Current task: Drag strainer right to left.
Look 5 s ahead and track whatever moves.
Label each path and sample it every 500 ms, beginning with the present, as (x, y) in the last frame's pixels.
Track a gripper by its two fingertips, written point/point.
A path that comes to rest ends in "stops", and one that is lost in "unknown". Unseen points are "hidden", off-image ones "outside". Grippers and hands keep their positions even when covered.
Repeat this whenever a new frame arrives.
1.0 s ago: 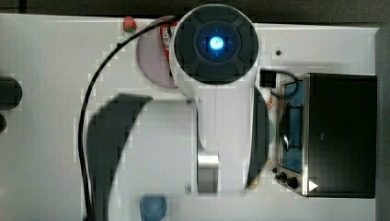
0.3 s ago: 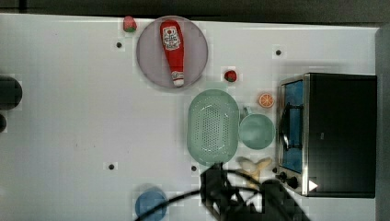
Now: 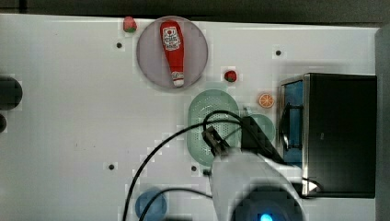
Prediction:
green oval strainer: (213, 127) (213, 127) (212, 127) (208, 127) (203, 127) (198, 126) (177, 130) (152, 136) (140, 135) (121, 136) (103, 137)
gripper: (239, 173)/(215, 140) (216, 165)/(205, 138) (211, 142)/(206, 115) (205, 153)/(203, 129) (196, 145)/(193, 121) (182, 145)/(180, 121) (158, 146)/(157, 121) (138, 155)/(134, 130) (122, 148)/(120, 123) (99, 139)/(99, 114) (86, 148)/(86, 124)

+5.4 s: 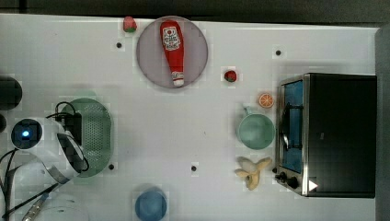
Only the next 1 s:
gripper: (71, 151)/(72, 126) (78, 155)/(80, 129) (81, 159)/(75, 127)

